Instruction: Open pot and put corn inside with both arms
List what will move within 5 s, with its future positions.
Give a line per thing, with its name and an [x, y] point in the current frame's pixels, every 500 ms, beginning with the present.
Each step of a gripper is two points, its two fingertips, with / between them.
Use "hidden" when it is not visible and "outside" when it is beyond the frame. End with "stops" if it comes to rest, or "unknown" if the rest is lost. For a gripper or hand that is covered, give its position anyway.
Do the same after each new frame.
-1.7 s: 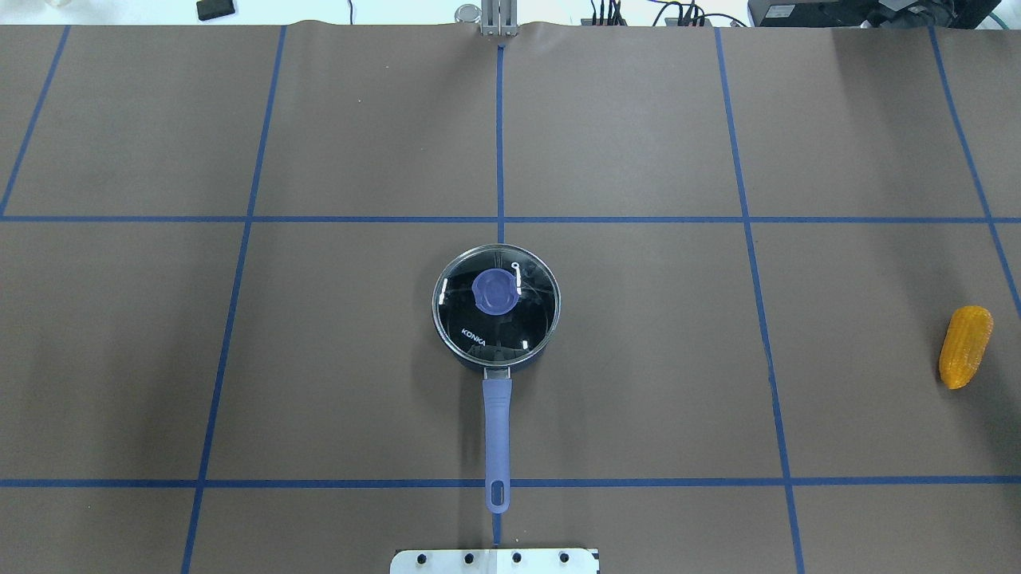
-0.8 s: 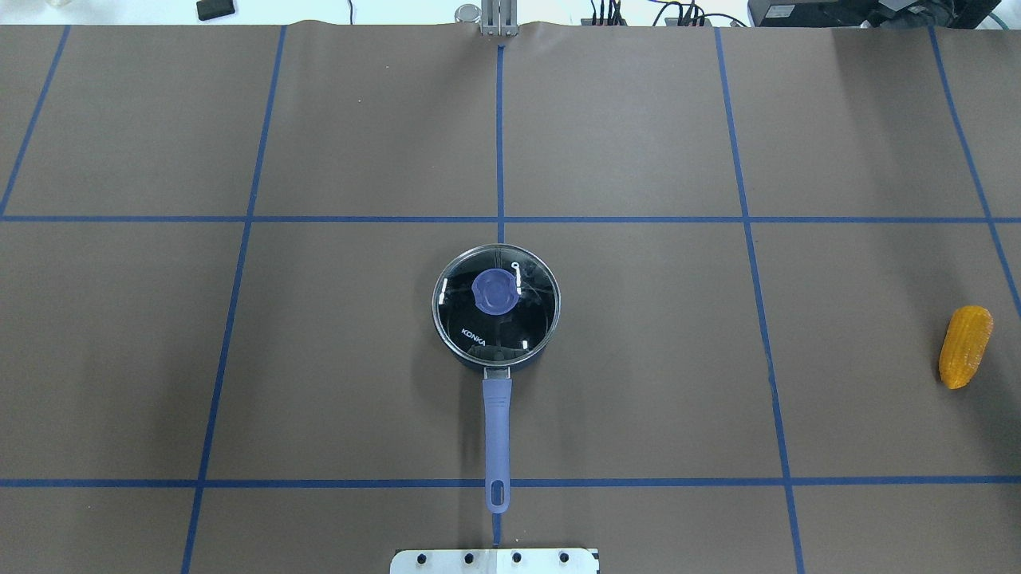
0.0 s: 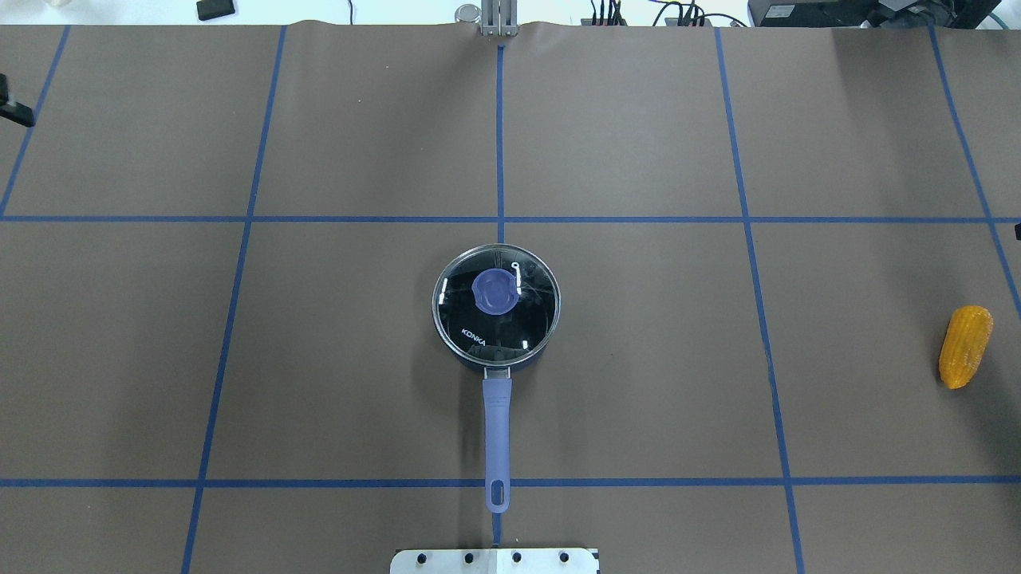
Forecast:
robot's left gripper: outside/[54, 121] [142, 163]/[217, 136] [260, 215]/[336, 188] [338, 228]/[412, 201] [390, 236]/[463, 212] [433, 261]/[502, 243] [461, 281]/[527, 266] [461, 289]/[525, 276] [463, 292]/[524, 280] [467, 293]/[519, 282] [473, 293]/[514, 285]
robot's right gripper: [1011, 242]/outside [1000, 264]/outside [967, 275]/outside [961, 290]/outside [945, 299]/[1003, 316] stops

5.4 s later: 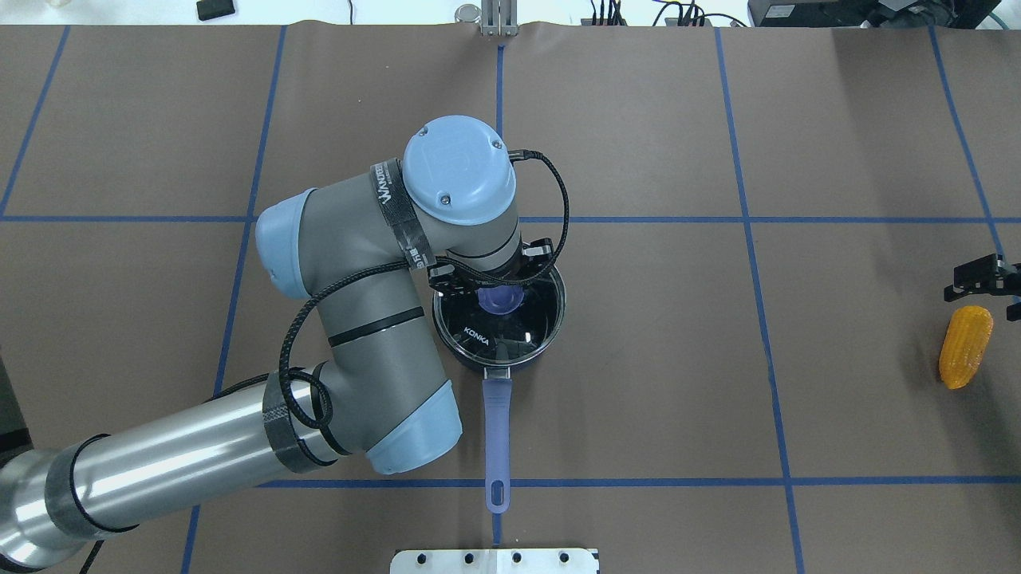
glass lid with blue knob: [499, 303] [430, 284] [361, 266] [274, 262] [226, 269] [205, 269] [189, 270] [177, 270] [168, 268] [150, 276] [132, 284]
yellow corn cob: [965, 346] [965, 346] [965, 346] [962, 356] [953, 357] [954, 361] [952, 362] [948, 359] [942, 353] [912, 315] [881, 276]
robot's left gripper: [478, 290]/[520, 282] [438, 274]/[483, 267] [339, 246]/[386, 244] [245, 243]/[291, 246] [198, 252]/[241, 256] [169, 250]/[212, 256] [157, 253]/[197, 261] [155, 254]/[194, 262] [144, 251]/[182, 260] [124, 257]/[161, 267] [104, 269]/[138, 279]
robot's right gripper: [944, 299]/[1001, 316] [939, 301]/[996, 318] [933, 309]/[991, 324] [921, 318]/[978, 333] [920, 322]/[977, 337] [919, 323]/[971, 336] [923, 328]/[969, 339] [926, 330]/[960, 339] [922, 326]/[950, 333] [904, 294]/[931, 303] [861, 237]/[890, 248]

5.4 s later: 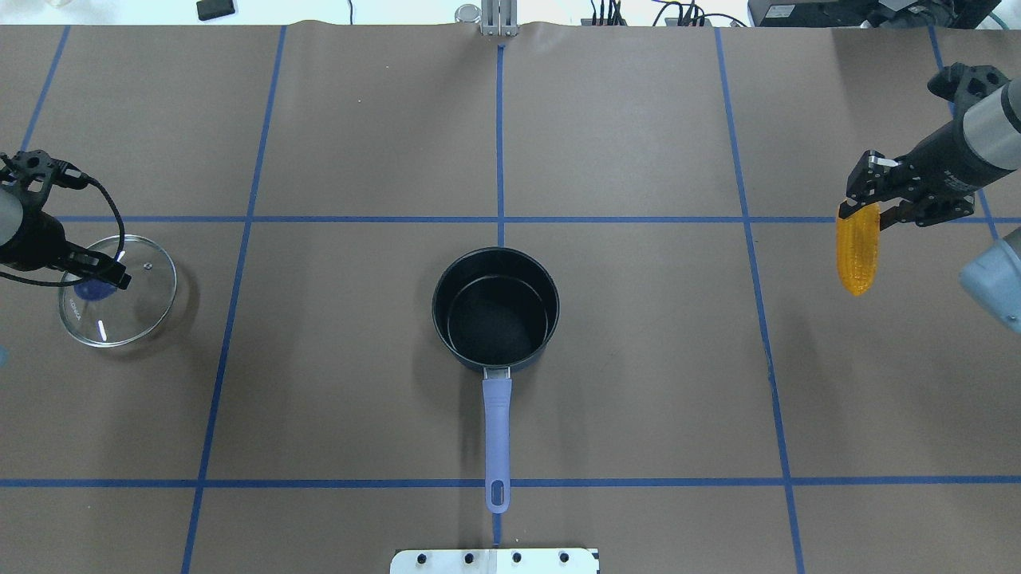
yellow corn cob: [858, 247] [848, 240] [812, 235] [738, 247] [647, 270] [594, 284] [541, 297] [500, 306] [492, 307] stops
robot's left gripper: [93, 274]/[126, 283] [90, 275]/[123, 284] [91, 271]/[126, 282] [78, 256]/[118, 267] [12, 217]/[62, 224] outside outside outside outside outside outside
robot's right gripper: [839, 218]/[868, 230] [829, 212]/[858, 224] [800, 200]/[829, 214] [728, 211]/[757, 227] [638, 237]/[667, 255] [551, 277]/[581, 293] [509, 274]/[538, 288] [492, 271]/[520, 284] [484, 272]/[515, 286] [499, 216]/[558, 239] [676, 105]/[737, 121]

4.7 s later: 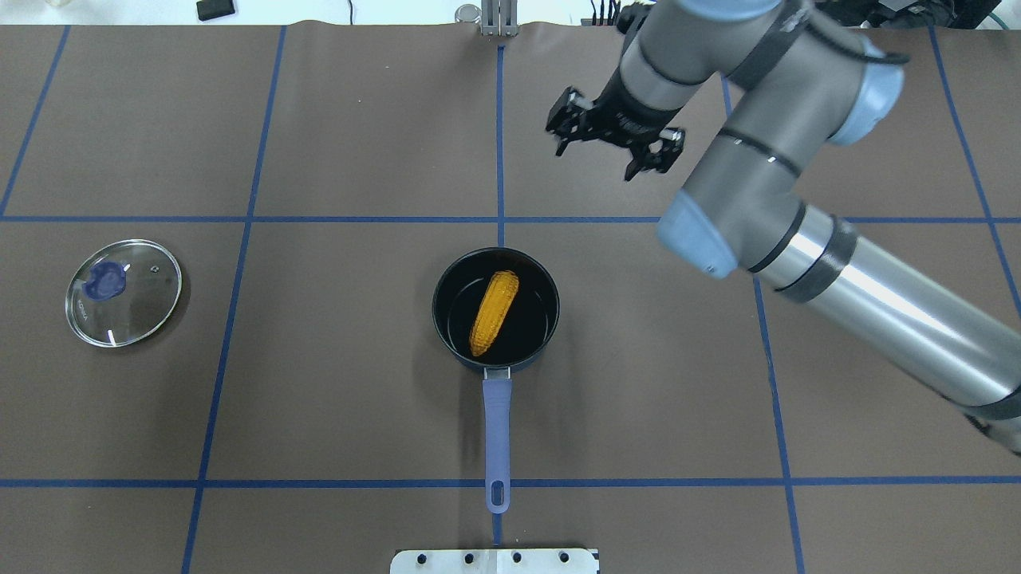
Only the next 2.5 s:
robot's right gripper: [558, 160]/[619, 182] [746, 93]/[807, 103] [926, 109]/[986, 104] outside outside outside

